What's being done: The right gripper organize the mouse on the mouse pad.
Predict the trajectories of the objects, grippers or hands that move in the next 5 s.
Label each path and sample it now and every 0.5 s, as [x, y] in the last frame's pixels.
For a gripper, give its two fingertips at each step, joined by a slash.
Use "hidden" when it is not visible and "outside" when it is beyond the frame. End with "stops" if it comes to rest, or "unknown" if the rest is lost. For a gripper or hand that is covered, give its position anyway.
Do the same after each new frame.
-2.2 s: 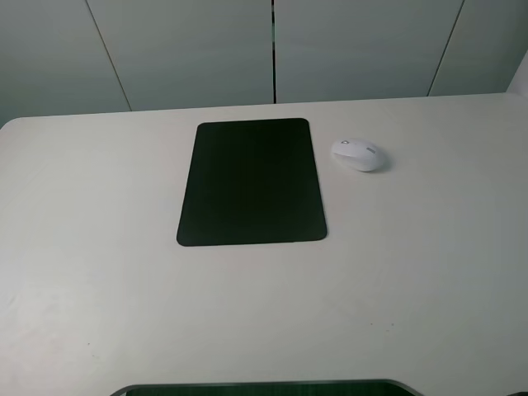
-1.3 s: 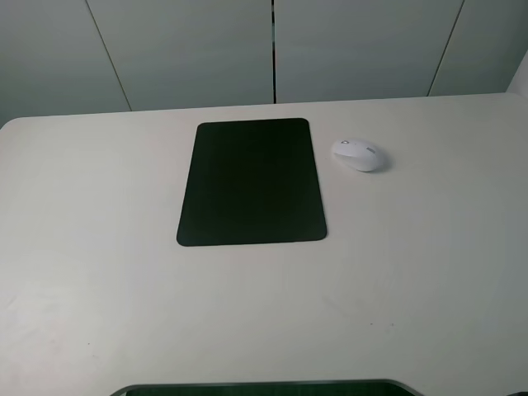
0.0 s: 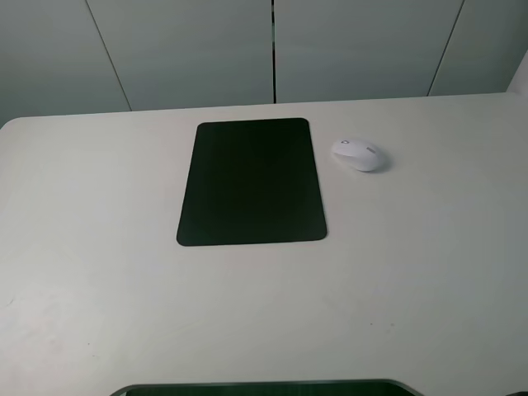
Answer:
right gripper: outside outside outside outside [372, 150]/[387, 127] [351, 156]/[367, 135] [357, 161]/[371, 141] [352, 166]/[367, 145] [348, 172]/[363, 150] [349, 169]/[362, 151] [350, 165]/[362, 149]

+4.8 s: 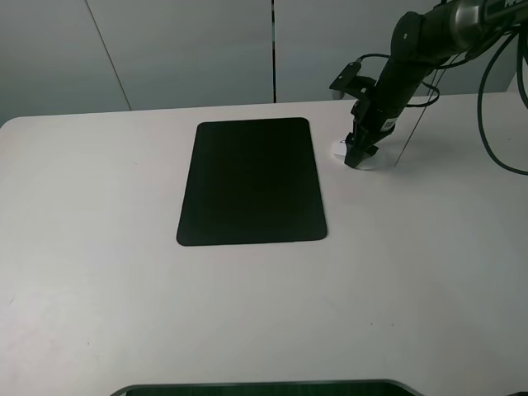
white computer mouse: [359, 154] [358, 151] [355, 133] [311, 152] [264, 156] [254, 158] [254, 171] [254, 181] stops
right gripper: [351, 167]/[362, 151] [349, 163]/[361, 147] [341, 144]/[364, 130] [294, 161]/[327, 153] [245, 161]/[283, 160] [235, 163]/[273, 162] [236, 175]/[272, 173] [236, 185]/[271, 182] [234, 185]/[274, 183] [229, 182]/[288, 181] [239, 153]/[306, 153]

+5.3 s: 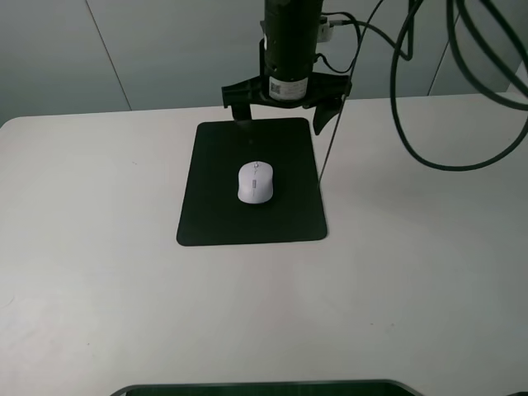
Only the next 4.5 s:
right gripper: [245, 134]/[317, 134] [380, 159]/[451, 160] [520, 161]/[526, 165] outside outside outside outside outside outside outside

